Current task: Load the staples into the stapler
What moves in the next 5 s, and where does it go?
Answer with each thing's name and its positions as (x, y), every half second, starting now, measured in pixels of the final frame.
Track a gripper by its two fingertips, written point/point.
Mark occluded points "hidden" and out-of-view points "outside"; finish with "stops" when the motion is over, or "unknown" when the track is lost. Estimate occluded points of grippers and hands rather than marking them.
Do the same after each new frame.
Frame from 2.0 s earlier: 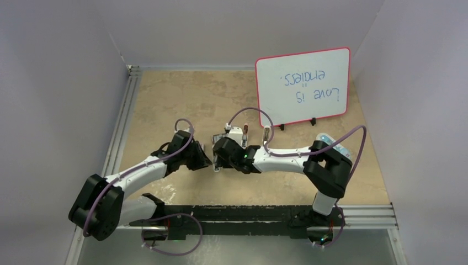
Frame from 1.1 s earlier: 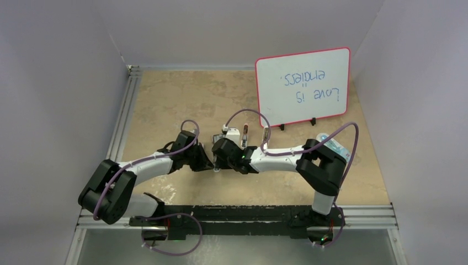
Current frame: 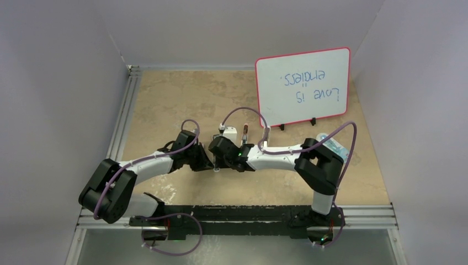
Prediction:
small white stapler: (216, 160) (218, 160) (219, 160) (222, 159) (225, 158) hidden hidden hidden hidden (234, 157) (233, 157)
robot's left gripper: (213, 166)/(214, 166) (214, 166)/(215, 166) (218, 167)/(218, 166) (220, 166)/(221, 166) (223, 166)/(223, 166) (219, 165)/(221, 163) (208, 164)/(212, 161) (208, 164)/(214, 159) (208, 163)/(216, 159) (209, 163)/(217, 159) (218, 155)/(226, 152)
robot's right gripper: (217, 161)/(221, 160) (218, 157)/(222, 157) (218, 159)/(223, 159) (223, 161)/(225, 161) (227, 161)/(227, 161) (226, 161)/(235, 160) (223, 167)/(233, 165) (226, 167)/(234, 166) (235, 167)/(249, 165) (231, 164)/(245, 162) (237, 166)/(246, 166)

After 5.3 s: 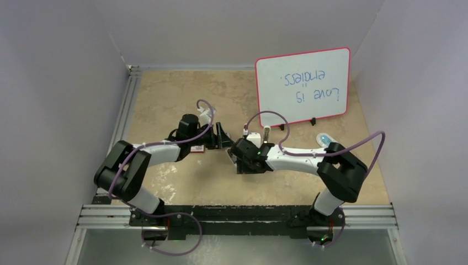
small white stapler: (233, 157) (233, 158) (234, 159) (234, 162) (232, 165) (228, 166) (225, 168) stops
robot's left gripper: (228, 144)/(235, 144) (230, 149)/(234, 150) (230, 151)/(235, 152) (233, 151)/(236, 152) (227, 155)/(230, 155) (220, 157)/(223, 157) (218, 158)/(221, 158) (219, 157)/(222, 157) (218, 157)/(221, 157) stops
robot's right gripper: (241, 170)/(254, 169) (240, 164)/(251, 165) (239, 161)/(248, 163) (239, 160)/(248, 163) (238, 157)/(247, 159) (231, 163)/(239, 164) (230, 165)/(238, 166) (229, 165)/(236, 166) (230, 167)/(234, 167) (231, 167)/(235, 167) (241, 164)/(241, 164)

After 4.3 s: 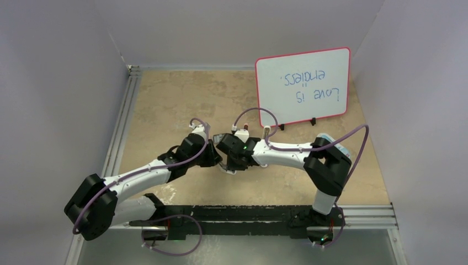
robot's right gripper: (231, 167)/(235, 167) (235, 164)/(238, 165) (233, 161)/(242, 162) (223, 162)/(227, 162) (227, 165)/(230, 165) (228, 165)/(228, 165) (227, 162)/(227, 162) (226, 166)/(229, 165) (228, 167)/(228, 167) (228, 161)/(228, 161) (244, 163)/(244, 163)

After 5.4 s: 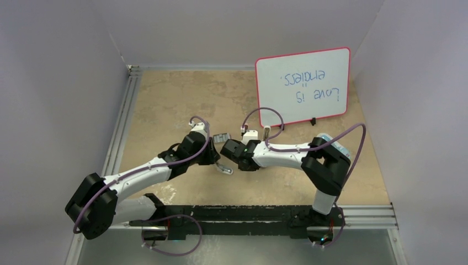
robot's left gripper: (215, 156)/(219, 156) (212, 155)/(222, 155) (210, 158)/(222, 157) (212, 157)/(224, 156) (208, 163)/(218, 160) (209, 174)/(214, 173) (211, 179)/(214, 178) (213, 178)/(215, 178) stops
robot's right gripper: (248, 165)/(250, 165) (245, 158)/(252, 159) (246, 160)/(252, 160) (254, 170)/(258, 170) (239, 157)/(242, 157) (229, 160)/(232, 159) (226, 177)/(229, 176) (230, 170)/(233, 169) (245, 164)/(252, 164) (247, 168)/(252, 167) (248, 170)/(249, 170)

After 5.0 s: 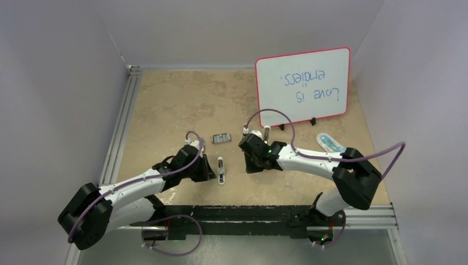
robot's right gripper: (248, 170)/(249, 170) (247, 188)/(252, 186) (247, 185)/(252, 183) (249, 191)/(254, 189) (249, 190)/(250, 189) (243, 189)/(250, 187) (245, 188)/(248, 188) (244, 189)/(245, 189) (243, 191)/(246, 190) (245, 189)/(246, 189) (244, 187)/(246, 187)

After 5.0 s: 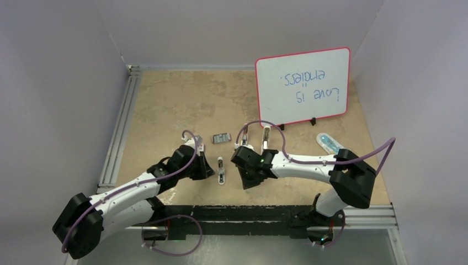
robot's left gripper: (212, 172)/(214, 172) (212, 173)/(214, 173) (211, 173)/(214, 173) (211, 173)/(214, 173) (212, 171)/(217, 171) (229, 173)/(235, 175) (237, 177)/(238, 177) stops
robot's right gripper: (244, 187)/(246, 187) (246, 190)/(247, 189) (245, 191)/(246, 191) (245, 191)/(245, 191) (239, 177)/(239, 177) (238, 178)/(238, 178) (239, 179)/(239, 179) (238, 178)/(238, 178) (238, 178)/(238, 178) (238, 177)/(238, 177) (240, 172)/(240, 172)

